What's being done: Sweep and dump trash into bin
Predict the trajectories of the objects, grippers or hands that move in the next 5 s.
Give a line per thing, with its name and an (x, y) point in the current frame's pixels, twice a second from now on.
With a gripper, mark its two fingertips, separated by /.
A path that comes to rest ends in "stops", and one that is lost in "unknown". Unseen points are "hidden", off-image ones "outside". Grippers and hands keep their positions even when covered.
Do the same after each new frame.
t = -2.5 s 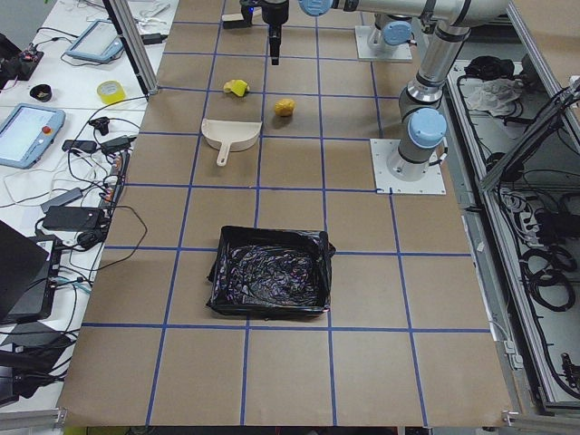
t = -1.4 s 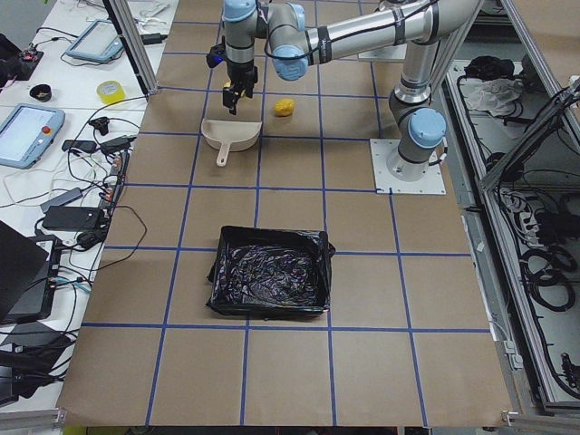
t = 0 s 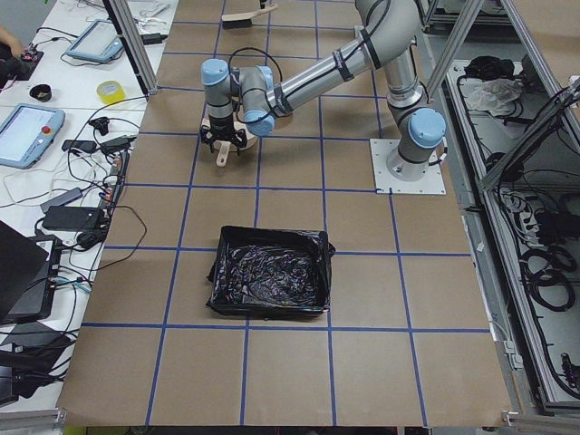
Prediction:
hand brush with black bristles: (243, 19) (243, 19) (243, 19) (243, 20) (244, 21) (243, 26) (242, 33) (244, 41) (252, 54) (256, 62) hidden
robot's left gripper: (215, 152)/(239, 154) (213, 155)/(236, 157) (216, 158)/(235, 158) (223, 159)/(231, 159) (223, 153)/(231, 153) (225, 146)/(233, 147) stops
robot's right gripper: (263, 10)/(257, 0) (267, 20)/(261, 10) (267, 20)/(264, 13) (267, 18)/(264, 13) (267, 17)/(265, 14) (265, 16)/(265, 13) (262, 23)/(262, 20) (268, 47)/(268, 44) (274, 63)/(275, 59) (275, 74)/(276, 70) (274, 84)/(275, 80)

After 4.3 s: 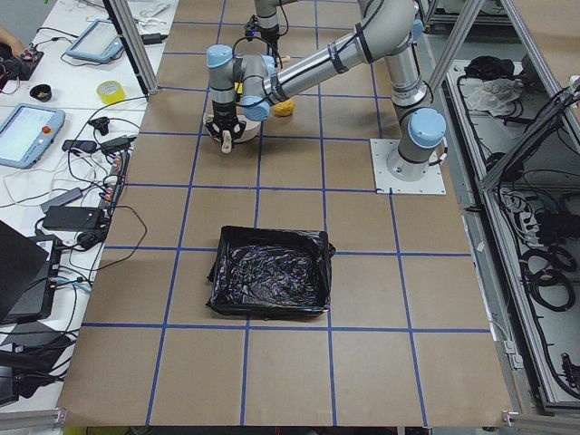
beige dustpan: (232, 129) (232, 129) (232, 129) (232, 129) (232, 129) (232, 128) (243, 132) (258, 137) (268, 135) (278, 133) (283, 133)
hand brush with black bristles: (256, 62) hidden hidden hidden (257, 117) (260, 108) (258, 83) (255, 54) hidden hidden hidden
yellow sponge piece: (238, 88) hidden hidden hidden (236, 128) (236, 127) (247, 131) (262, 136) (272, 134) (283, 132) (286, 132)
pale curved peel piece: hidden hidden hidden hidden (219, 121) (219, 121) (230, 125) (245, 130) (256, 129) (267, 128) (272, 127)
robot's left gripper: (224, 147)/(233, 147) (225, 148)/(233, 148) (225, 148)/(233, 148) (225, 147)/(233, 148) (224, 147)/(233, 147) (225, 147)/(233, 147) (228, 150)/(237, 151) (251, 155)/(260, 155) (273, 152)/(282, 152) (280, 151)/(288, 151) (279, 153)/(288, 152)
robot's right gripper: (276, 69)/(276, 65) (275, 80)/(276, 76) (271, 94)/(273, 90) (270, 114)/(272, 110) (276, 124)/(278, 120) (282, 117)/(284, 113) (276, 83)/(278, 79) (285, 58)/(287, 53) (304, 61)/(306, 56) (313, 81)/(315, 77) (315, 95)/(316, 91)

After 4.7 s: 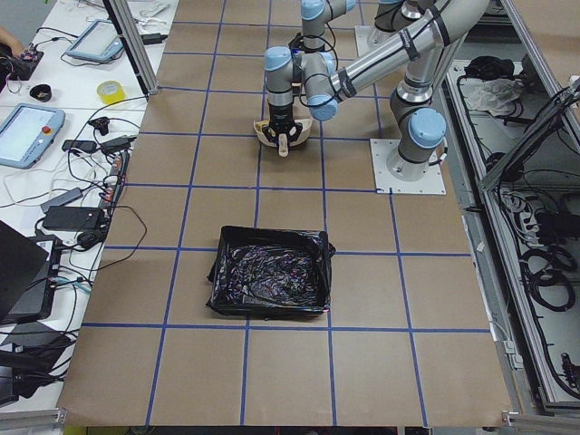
beige dustpan: (283, 132) (282, 133) (282, 133) (281, 133) (279, 132) (274, 127) (269, 124) (265, 127) (262, 143) (259, 159) (265, 198)
hand brush with black bristles: hidden hidden hidden (271, 117) (272, 114) (271, 104) (269, 88) (261, 60) (248, 36) (234, 11) (234, 11)
yellow sponge piece: (287, 131) (285, 132) (283, 133) (281, 133) (278, 132) (269, 127) (259, 123) (253, 127) (252, 145) (251, 163) (259, 205)
pale curved peel piece: (272, 127) (272, 128) (272, 129) (272, 130) (270, 129) (264, 125) (257, 121) (251, 125) (247, 142) (244, 159) (250, 202)
orange potato-like lump: hidden hidden hidden (271, 124) (269, 122) (263, 115) (257, 110) (254, 113) (251, 128) (248, 143) (253, 183)
robot's left gripper: (279, 151)/(288, 151) (279, 153)/(288, 153) (279, 153)/(288, 153) (279, 153)/(287, 152) (277, 151)/(285, 150) (271, 146)/(280, 145) (266, 146)/(275, 146) (262, 145)/(271, 145) (258, 159)/(267, 158) (260, 190)/(271, 190) (282, 248)/(293, 246)
robot's right gripper: (316, 89)/(317, 84) (313, 100)/(314, 96) (304, 114)/(305, 111) (299, 128)/(300, 123) (301, 123)/(302, 119) (300, 118)/(301, 113) (297, 96)/(299, 91) (291, 63)/(292, 58) (273, 34)/(274, 30) (260, 9)/(260, 6) (256, 14)/(256, 11)

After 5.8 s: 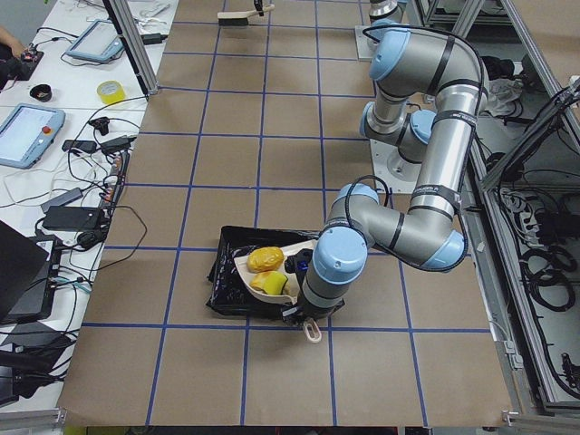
beige dustpan: (278, 272) (284, 280) (289, 288) (287, 280) (277, 256) (260, 219) (242, 179) (224, 138) (222, 131) (223, 134) (225, 136)
yellow sponge piece: (275, 284) hidden hidden hidden (285, 279) stops
pale curved peel piece: (264, 280) (272, 274) (280, 268) (285, 265) hidden hidden hidden (281, 265) stops
orange potato-like lump: (266, 259) (273, 256) (281, 252) (285, 250) hidden hidden hidden (285, 250) stops
robot's left gripper: (299, 326)/(311, 322) (286, 334)/(300, 334) (271, 320)/(284, 322) (263, 310)/(277, 313) (258, 287)/(272, 290) (233, 231)/(245, 233) (211, 185)/(221, 186) (207, 156)/(216, 156) (211, 155)/(219, 156) (212, 155)/(223, 156) (204, 134)/(229, 135)
robot's right gripper: (262, 17)/(262, 14) (265, 18)/(265, 15) (266, 19)/(266, 15) (264, 18)/(264, 7) (265, 15)/(265, 3) outside outside outside outside outside outside

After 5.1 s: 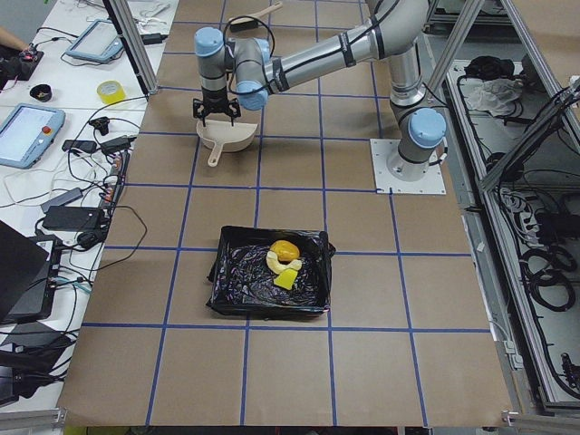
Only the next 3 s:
robot's left gripper: (207, 124)/(232, 123) (229, 85)/(250, 75) (256, 62)/(268, 47) (264, 65)/(272, 47) (266, 67)/(271, 49) stops

